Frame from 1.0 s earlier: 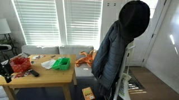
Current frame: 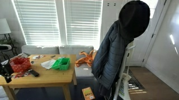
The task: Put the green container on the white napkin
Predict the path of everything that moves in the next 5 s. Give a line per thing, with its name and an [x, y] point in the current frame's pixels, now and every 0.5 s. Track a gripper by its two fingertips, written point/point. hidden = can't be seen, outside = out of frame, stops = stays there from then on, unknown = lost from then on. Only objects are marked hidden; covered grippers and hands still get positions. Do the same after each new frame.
gripper: [10, 82]/outside [10, 82]/outside [10, 82]/outside [11, 81]/outside [26, 69]/[11, 71] [45, 60]/[34, 60] [56, 56]/[47, 57] [57, 56]/[48, 57] [61, 60]/[53, 61] [63, 63]/[55, 63] [63, 63]/[58, 63]

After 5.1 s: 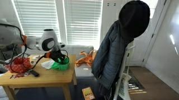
green plastic container: [61, 64] [61, 64] [61, 64] [61, 63] [61, 61] [56, 58] [53, 58] [51, 60] [49, 62] stops
gripper: [63, 63]/[59, 63] [63, 61]/[59, 61] [64, 61]/[58, 61] [62, 62]/[60, 62] [62, 61]/[61, 61] [58, 57]/[57, 57] [51, 57]/[50, 57] [49, 58]/[48, 59] [49, 61]/[48, 61] [49, 61]/[48, 62] [51, 60]/[45, 60]

